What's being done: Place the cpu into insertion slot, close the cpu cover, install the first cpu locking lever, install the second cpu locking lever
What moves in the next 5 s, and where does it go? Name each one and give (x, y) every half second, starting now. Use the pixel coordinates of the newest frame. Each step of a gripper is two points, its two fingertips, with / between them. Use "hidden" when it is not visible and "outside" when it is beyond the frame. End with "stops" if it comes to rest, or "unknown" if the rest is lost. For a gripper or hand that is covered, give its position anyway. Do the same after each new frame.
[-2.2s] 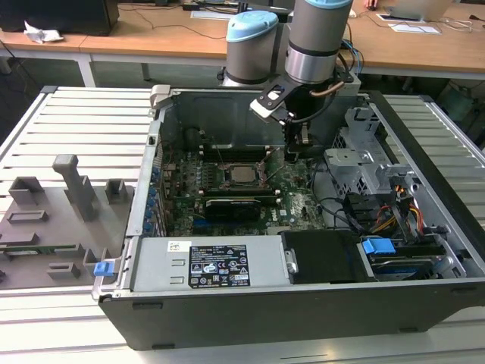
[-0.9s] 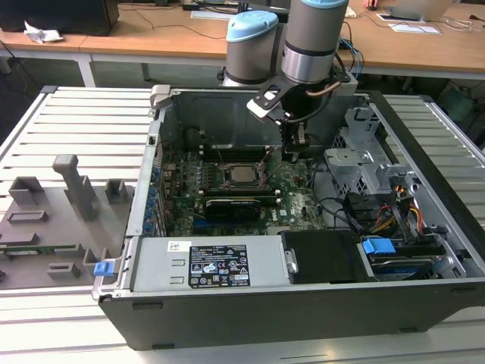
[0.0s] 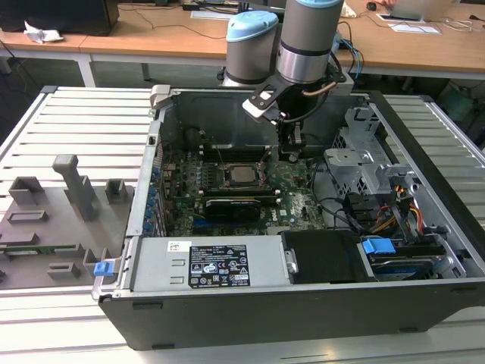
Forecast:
metal CPU socket cover: (268, 162) (267, 162) (266, 162) (265, 162) (264, 162) (264, 162) (263, 162) (262, 162) (261, 162) (256, 165) (251, 169)
gripper: (283, 160)/(283, 160) (281, 160)/(281, 160) (280, 160)/(280, 160) (278, 160)/(278, 160) (277, 160)/(277, 160) (276, 160)/(276, 160) (274, 160)/(274, 160) (273, 160)/(273, 160) (272, 160)/(271, 160) (269, 161)/(269, 160) (266, 161)/(266, 161)

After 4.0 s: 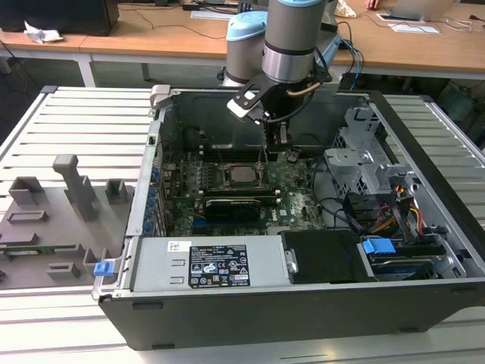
metal CPU socket cover: (261, 162) (256, 165) (251, 169) (247, 173) stops
gripper: (272, 160)/(271, 160) (269, 161)/(269, 160) (266, 161)/(266, 161) (254, 162)/(254, 161) (249, 162)/(249, 161) (246, 162)/(246, 161) (243, 162)/(243, 161) stops

